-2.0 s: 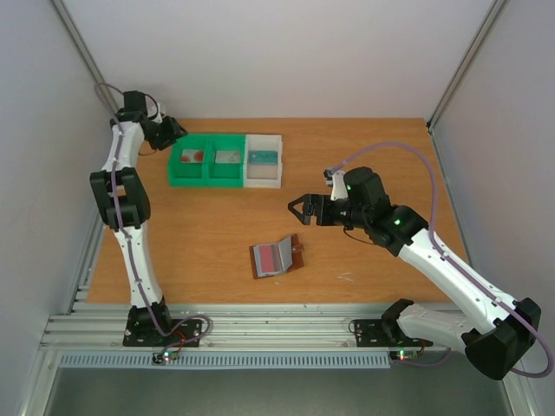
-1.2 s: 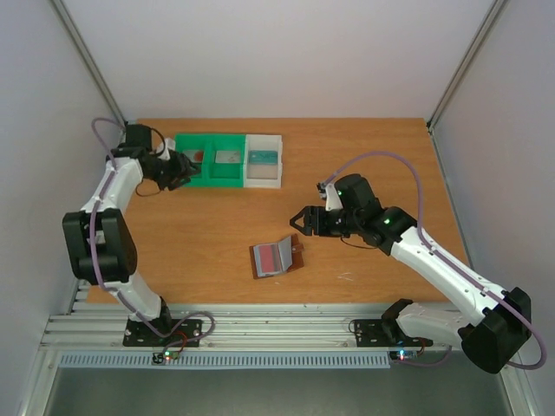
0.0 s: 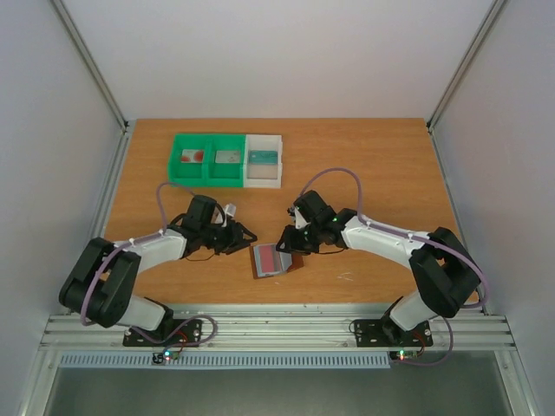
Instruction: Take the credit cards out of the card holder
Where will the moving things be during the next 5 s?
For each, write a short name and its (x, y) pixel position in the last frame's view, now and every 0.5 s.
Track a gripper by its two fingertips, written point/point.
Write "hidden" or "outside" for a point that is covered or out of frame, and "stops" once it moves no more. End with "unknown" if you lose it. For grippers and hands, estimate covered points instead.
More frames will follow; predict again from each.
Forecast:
white card with red circles: (269, 258) (269, 258) (269, 258) (269, 258) (270, 258) (271, 257) (271, 257) (271, 257) (274, 257) (279, 257) (284, 256)
robot's left gripper: (250, 243)/(256, 238) (255, 245)/(260, 241) (256, 245)/(261, 241) (257, 245)/(261, 241) (254, 244)/(260, 239) (256, 240)/(264, 234) (262, 241)/(268, 235) (261, 244)/(268, 237) (267, 251)/(272, 246) (273, 250)/(277, 246) (276, 248)/(280, 245)
robot's right gripper: (277, 249)/(283, 249) (279, 252)/(284, 252) (277, 254)/(282, 254) (279, 255)/(281, 256) (280, 256)/(281, 256) (280, 256)/(281, 256) (280, 256)/(281, 256) (280, 256)/(281, 256) (280, 256)/(281, 256) (283, 253)/(286, 253) (290, 246)/(294, 246)

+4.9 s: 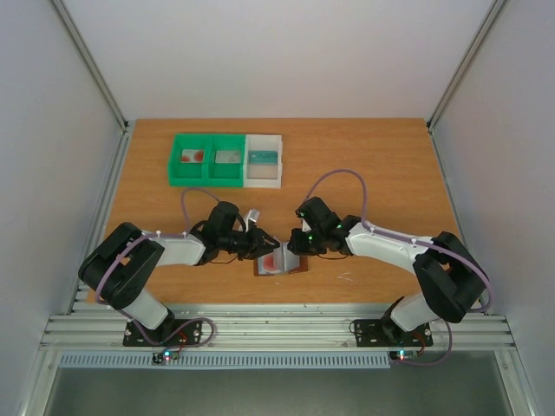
robot's right gripper: (289, 247)/(293, 247) (297, 239)/(301, 239) (298, 240)/(302, 240) (294, 248)/(298, 248) (298, 252)/(301, 252) (299, 255)/(301, 255) (298, 255)/(300, 255) stops

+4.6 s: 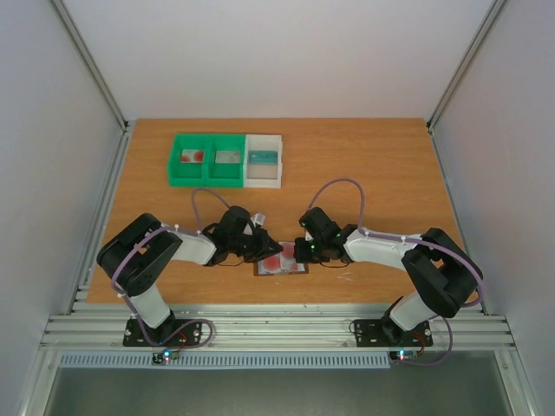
white card with red circles: (290, 257) (286, 256) (280, 254) (277, 253) (284, 261) (284, 268) (284, 271) (283, 270) (277, 251) (278, 211) (277, 201)
robot's left gripper: (281, 250)/(282, 249) (281, 249)/(281, 249) (273, 246)/(273, 246) (270, 245)/(270, 245) (279, 250)/(279, 250) (279, 258)/(279, 258) (280, 260)/(280, 260) (280, 259)/(280, 259) (267, 232)/(275, 235) (255, 224)/(264, 221) (259, 210)/(262, 206)
robot's right gripper: (296, 255)/(297, 255) (296, 255)/(297, 255) (300, 255)/(301, 255) (299, 242)/(304, 242) (292, 243)/(299, 240) (292, 254)/(300, 250) (291, 257)/(295, 255) (291, 259)/(291, 259) (286, 241)/(286, 241) (290, 204)/(290, 204) (293, 190)/(293, 190)

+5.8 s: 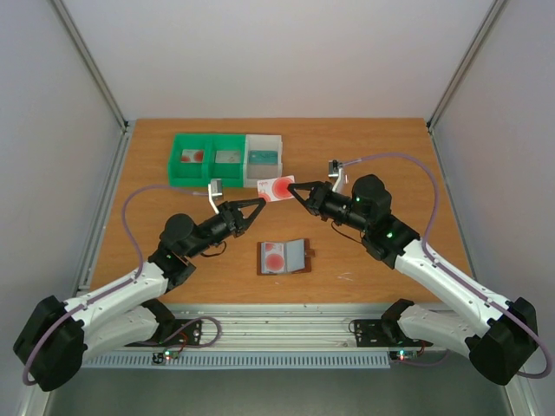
white card with red circles: (276, 189) (270, 188) (259, 186) (233, 169) (202, 155) (190, 146) (190, 148) (191, 151) stops
robot's left gripper: (264, 200)/(264, 200) (263, 202)/(263, 202) (247, 196)/(247, 196) (226, 178)/(226, 178) (188, 160)/(188, 160) (183, 152)/(183, 152) (183, 148)/(183, 148) (186, 153)/(186, 153) stops
robot's right gripper: (289, 187)/(289, 187) (287, 190)/(294, 196) (292, 211)/(312, 215) (301, 221)/(325, 221) (305, 222)/(328, 221) (305, 221)/(329, 219) (301, 220)/(326, 218) (299, 218)/(324, 218) (296, 217)/(322, 217) (295, 214)/(321, 214) (293, 212)/(320, 212)

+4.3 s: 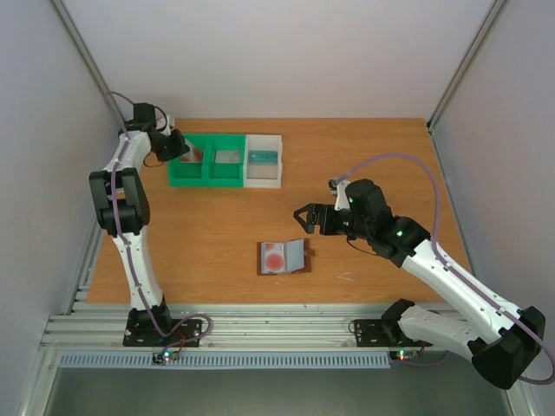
robot's left gripper: (186, 151)/(188, 150) (186, 154)/(189, 152) (183, 150)/(189, 147) (180, 151)/(192, 143) (184, 160)/(195, 149) (205, 191)/(215, 181) (241, 220)/(248, 216) (261, 243)/(267, 239) (258, 259)/(261, 258) (260, 257)/(260, 256) (263, 252)/(266, 250)
robot's right gripper: (295, 214)/(321, 214) (294, 212)/(320, 213) (293, 212)/(320, 211) (293, 212)/(319, 211) (294, 219)/(322, 222) (294, 231)/(308, 234) (289, 237)/(298, 239) (284, 245)/(292, 247) (288, 256)/(295, 257) (288, 253)/(293, 254) (286, 250)/(290, 251)

